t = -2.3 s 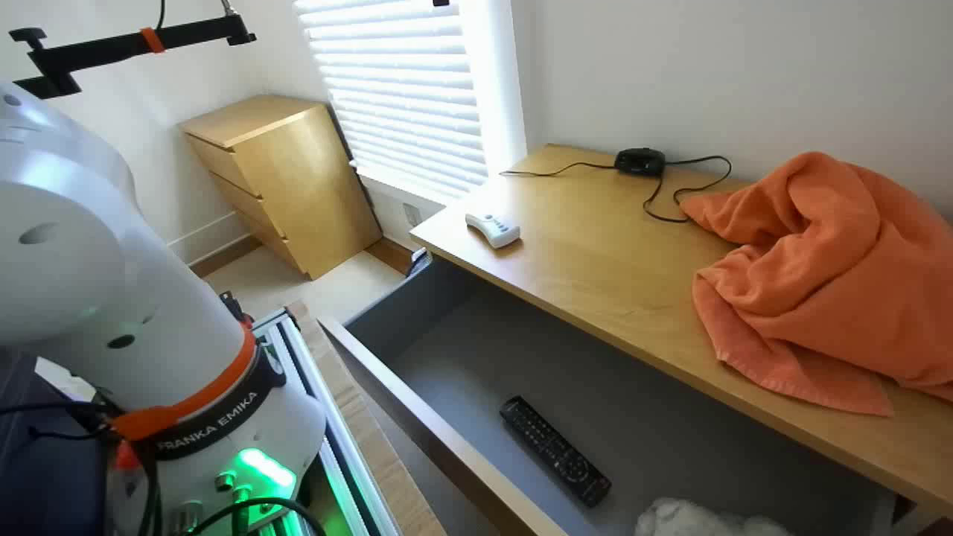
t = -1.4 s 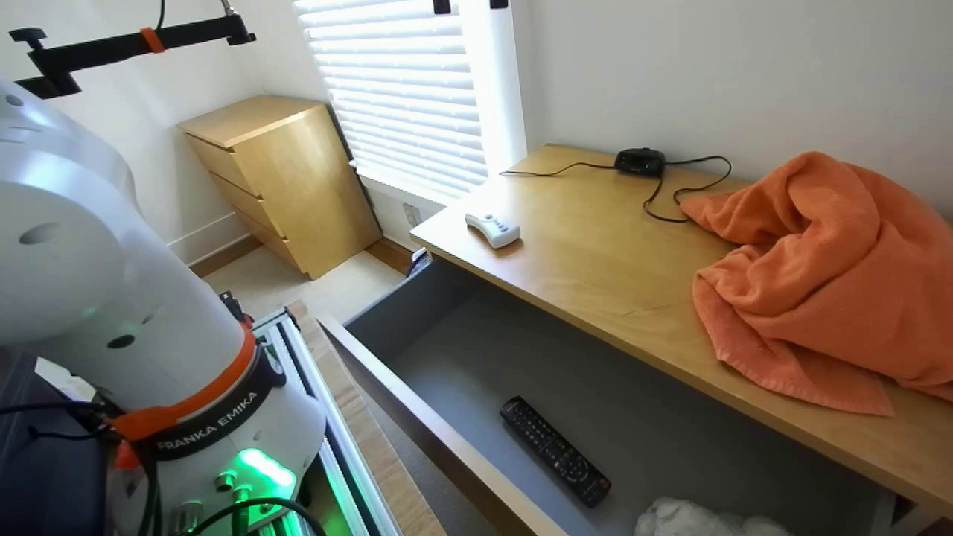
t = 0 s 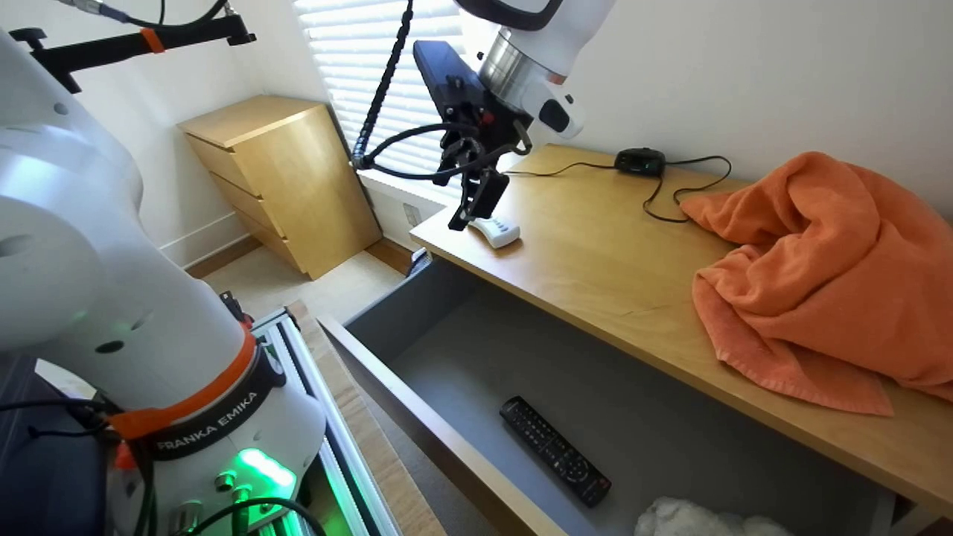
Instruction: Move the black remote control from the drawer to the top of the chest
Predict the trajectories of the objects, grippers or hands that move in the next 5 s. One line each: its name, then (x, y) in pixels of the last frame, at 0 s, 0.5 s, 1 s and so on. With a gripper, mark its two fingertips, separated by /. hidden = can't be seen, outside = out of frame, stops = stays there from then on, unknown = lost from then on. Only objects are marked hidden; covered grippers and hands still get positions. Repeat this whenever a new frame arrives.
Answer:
robot gripper: (456, 228)/(482, 217) (451, 248)/(478, 236) (448, 316)/(473, 313) (457, 340)/(480, 338) (462, 371)/(483, 371) (479, 411)/(500, 406) (506, 443)/(528, 425) (520, 459)/(543, 435) (528, 465)/(554, 438) (536, 469)/(561, 443) (542, 468)/(564, 444)

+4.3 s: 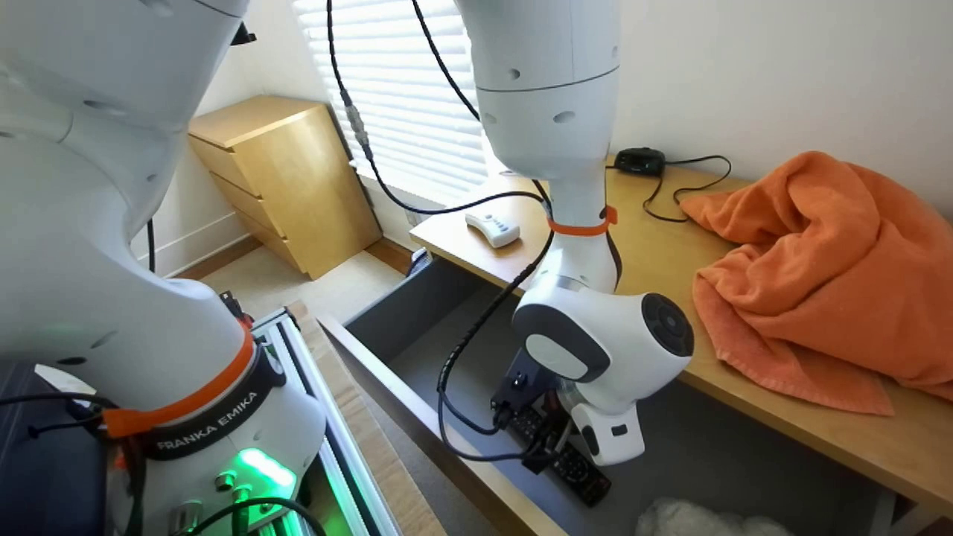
black remote control: (555, 450) (559, 450) (562, 451) (563, 448) (563, 444) (555, 428) (548, 412) (542, 401) (550, 387) (562, 344) (578, 293)
robot gripper: (533, 469)/(560, 442) (539, 468)/(563, 443) (545, 468)/(566, 445) (547, 464)/(566, 442) (546, 459)/(564, 436) (533, 445)/(552, 420) (520, 432)/(541, 404) (520, 422)/(539, 394) (526, 408)/(546, 380) (539, 367)/(560, 337) (554, 315)/(573, 285)

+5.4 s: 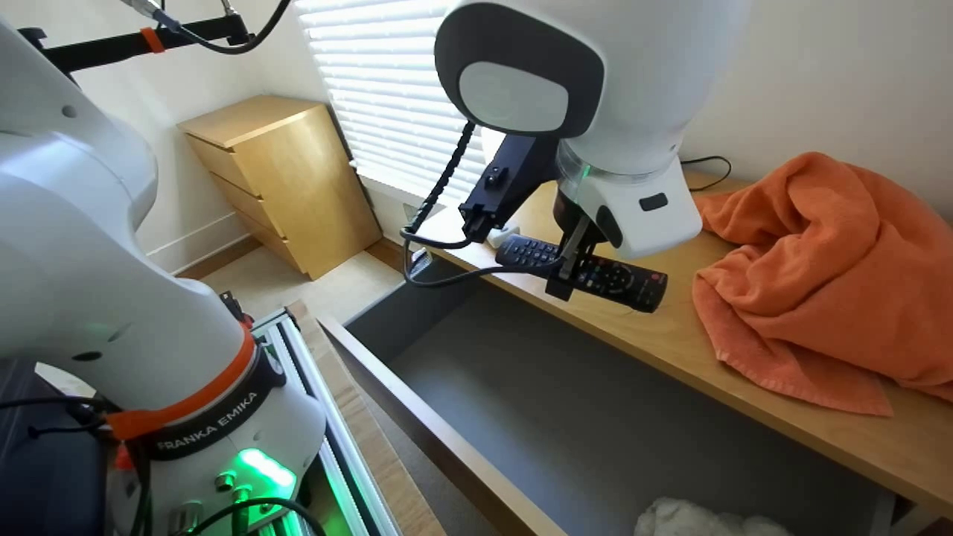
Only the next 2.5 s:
black remote control: (581, 274) (591, 253) (588, 259) (582, 290) (592, 295) (594, 296)
robot gripper: (557, 295)/(575, 265) (567, 272)/(583, 245) (566, 272)/(582, 249) (561, 301)/(579, 278) (568, 305)/(587, 282) (581, 301)/(600, 276)

